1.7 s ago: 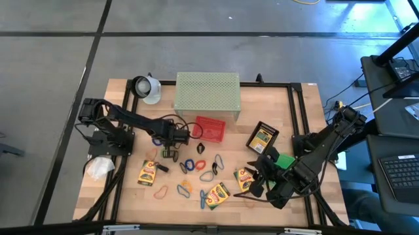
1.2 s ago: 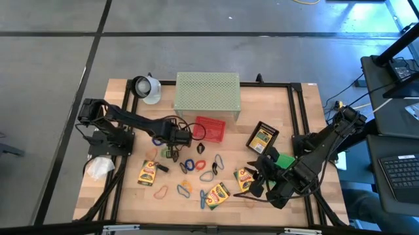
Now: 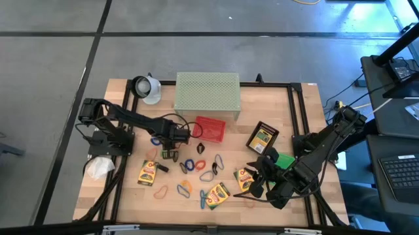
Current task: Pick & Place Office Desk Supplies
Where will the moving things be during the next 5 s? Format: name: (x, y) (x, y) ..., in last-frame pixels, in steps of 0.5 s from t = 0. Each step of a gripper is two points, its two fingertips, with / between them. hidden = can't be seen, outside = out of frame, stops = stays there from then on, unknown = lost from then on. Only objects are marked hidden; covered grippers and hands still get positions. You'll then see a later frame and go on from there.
robot's left gripper: (170, 141)/(171, 145) (173, 133)/(174, 139) (171, 135)/(174, 140) (171, 138)/(173, 142) (172, 139)/(172, 139) (174, 135)/(174, 135) (182, 134)/(182, 134) (201, 129)/(201, 129) (209, 127)/(209, 127) (207, 131)/(207, 131) (206, 132)/(206, 133)

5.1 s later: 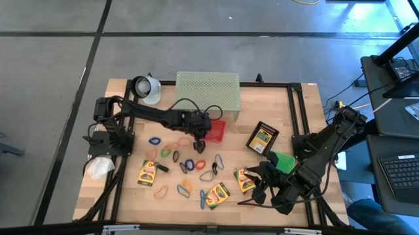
blue hair tie: (155, 140) (155, 140) (155, 140) (155, 140) (155, 140) (155, 140) hidden hidden (153, 141) (153, 141) (162, 134)
robot's left gripper: (206, 132)/(206, 134) (207, 132)/(208, 138) (184, 130)/(185, 135) (150, 126)/(151, 131) (150, 133)/(151, 141) (153, 137)/(155, 146) (155, 136)/(158, 144) (155, 136)/(157, 143) (155, 141)/(157, 143) (157, 141)/(157, 141) (165, 135)/(165, 135)

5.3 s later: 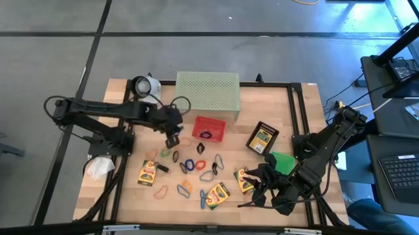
blue hair tie: (177, 127) (193, 125) (200, 124) hidden hidden hidden hidden (202, 133) stops
robot's left gripper: (181, 130)/(181, 130) (196, 126)/(196, 126) (202, 127)/(202, 127) (208, 126)/(208, 126) (205, 123)/(205, 123) (206, 129)/(206, 129) (205, 129)/(205, 132) (202, 127)/(202, 134) (173, 129)/(172, 137) (165, 133)/(165, 140) (165, 141)/(165, 148)
robot's right gripper: (243, 178)/(245, 173) (241, 173)/(243, 168) (238, 169)/(240, 164) (236, 165)/(238, 161) (236, 166)/(237, 161) stops

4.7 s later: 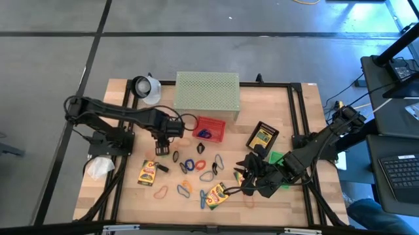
thin orange hair tie: (172, 147) (172, 147) hidden hidden hidden hidden hidden hidden hidden hidden (198, 159)
robot's left gripper: (164, 136)/(165, 143) (165, 143)/(165, 150) (167, 143)/(167, 150) (166, 145)/(166, 152) (166, 145)/(166, 152) (166, 145)/(166, 152) (165, 146)/(165, 150) (164, 145)/(164, 145) (172, 141)/(172, 141) (195, 148)/(195, 148) (196, 159)/(196, 159)
robot's right gripper: (235, 169)/(236, 164) (235, 169)/(236, 164) (234, 169)/(236, 164) (234, 169)/(236, 164) (234, 169)/(236, 164) (234, 170)/(236, 165) (233, 171)/(235, 166) (233, 172)/(235, 167) (228, 168)/(229, 163) (222, 162)/(224, 156) (207, 161)/(209, 153)

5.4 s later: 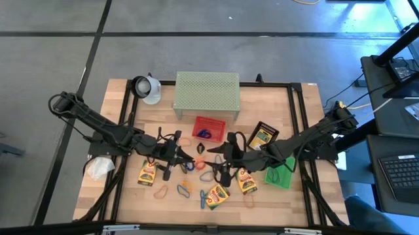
robot's left gripper: (195, 161)/(195, 161) (195, 163)/(195, 163) (195, 164)/(195, 164) (195, 166)/(195, 166) (195, 164)/(195, 165) (186, 149)/(185, 154) (175, 147)/(175, 150) (172, 145)/(172, 148) stops
robot's right gripper: (204, 162)/(207, 151) (200, 162)/(202, 152) (200, 162)/(200, 158) (199, 162)/(200, 160) (200, 160)/(200, 160) (213, 149)/(213, 149) (259, 154)/(259, 154) (277, 168)/(277, 168) (280, 172)/(281, 172) (278, 175)/(281, 173) (277, 176)/(283, 172)

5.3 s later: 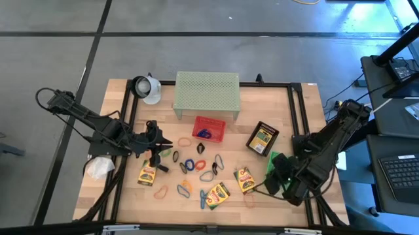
robot's left gripper: (172, 144)/(173, 146) (177, 147)/(177, 150) (178, 146)/(178, 149) (178, 146)/(178, 149) (178, 146)/(178, 149) (178, 146)/(178, 149) (178, 148)/(178, 151) (178, 148)/(178, 151) (178, 148)/(178, 151) (179, 147)/(179, 150) (183, 142)/(183, 145)
robot's right gripper: (266, 176)/(269, 172) (253, 190)/(254, 189) (252, 196)/(252, 195) (252, 197)/(252, 196) (251, 200)/(252, 198) (250, 198)/(255, 192) (252, 198)/(256, 193) (253, 197)/(253, 197) (255, 192)/(255, 192) (281, 172)/(281, 172) (290, 169)/(290, 169)

